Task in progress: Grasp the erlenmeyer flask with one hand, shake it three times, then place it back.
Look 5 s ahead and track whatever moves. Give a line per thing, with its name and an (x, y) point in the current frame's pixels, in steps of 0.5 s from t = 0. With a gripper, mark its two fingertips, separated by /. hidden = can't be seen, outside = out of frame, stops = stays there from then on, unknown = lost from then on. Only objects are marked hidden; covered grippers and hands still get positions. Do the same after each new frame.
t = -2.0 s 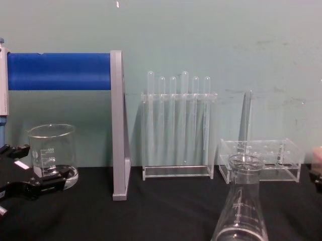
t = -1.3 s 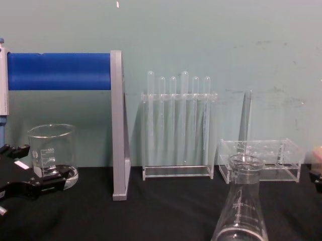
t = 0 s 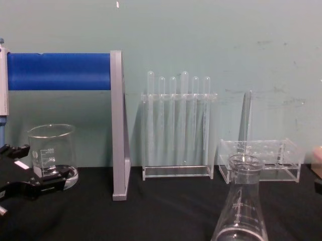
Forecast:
glass erlenmeyer flask: (242, 217) (242, 217) (242, 217) (242, 217) (242, 217) (242, 217) (242, 217) (243, 216) (249, 197) (253, 171) (247, 167)
robot's right gripper: (319, 182)/outside (305, 187)/outside (277, 199)/(311, 175) (247, 198)/(280, 175) (228, 189)/(262, 168) (218, 184)/(252, 165) (219, 183)/(250, 166) (227, 179)/(244, 169) (232, 164)/(248, 156) (249, 111)/(266, 105) (249, 109)/(266, 103)

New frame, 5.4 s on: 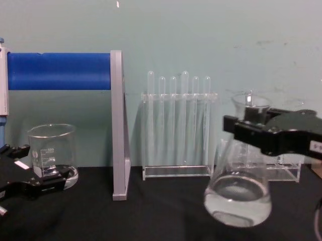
glass erlenmeyer flask: (242, 164) (208, 184) (214, 177) (234, 166) (264, 152) (281, 145) (250, 161) (218, 177) (220, 174) (255, 154) (287, 141)
robot's right gripper: (230, 118)/(248, 111) (189, 135)/(207, 125) (182, 137)/(201, 127) (226, 117)/(243, 109) (269, 104)/(287, 99) (272, 105)/(290, 100) (227, 117)/(244, 110) (197, 130)/(215, 121) (197, 130)/(215, 120) (239, 113)/(256, 106) (277, 102)/(295, 97)

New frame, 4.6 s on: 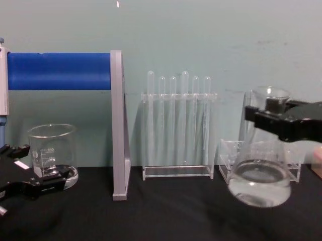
glass erlenmeyer flask: (263, 150) (293, 139) (297, 138) (263, 149) (231, 160) (231, 159) (248, 151) (264, 143) (286, 136) (293, 134) (282, 140)
robot's right gripper: (247, 110)/(265, 104) (283, 101)/(300, 96) (289, 101)/(307, 96) (252, 107)/(269, 102) (216, 115)/(234, 107) (193, 121)/(211, 112) (198, 119)/(216, 110) (241, 106)/(259, 99) (278, 96)/(295, 91) (285, 97)/(303, 92) (264, 102)/(281, 96)

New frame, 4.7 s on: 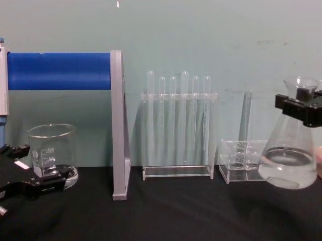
glass erlenmeyer flask: (291, 136) (275, 143) (260, 150) (257, 164) (254, 180) (249, 201) (248, 210) (248, 215) (248, 217) stops
robot's right gripper: (279, 98)/(297, 93) (254, 105)/(271, 98) (247, 109)/(264, 102) (243, 122)/(260, 115) (239, 139)/(255, 132) (233, 163)/(249, 155) (230, 172)/(246, 163) (230, 177)/(246, 169) (230, 178)/(246, 169) (226, 179)/(248, 166) (220, 183)/(255, 164)

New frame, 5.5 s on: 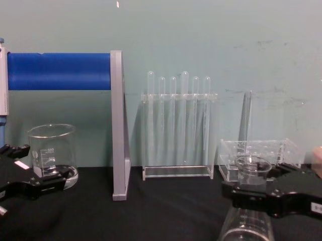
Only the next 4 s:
robot's right gripper: (224, 185)/(259, 166) (246, 201)/(279, 179) (277, 197)/(310, 176) (301, 171)/outside (302, 151)/outside (296, 156)/outside stops

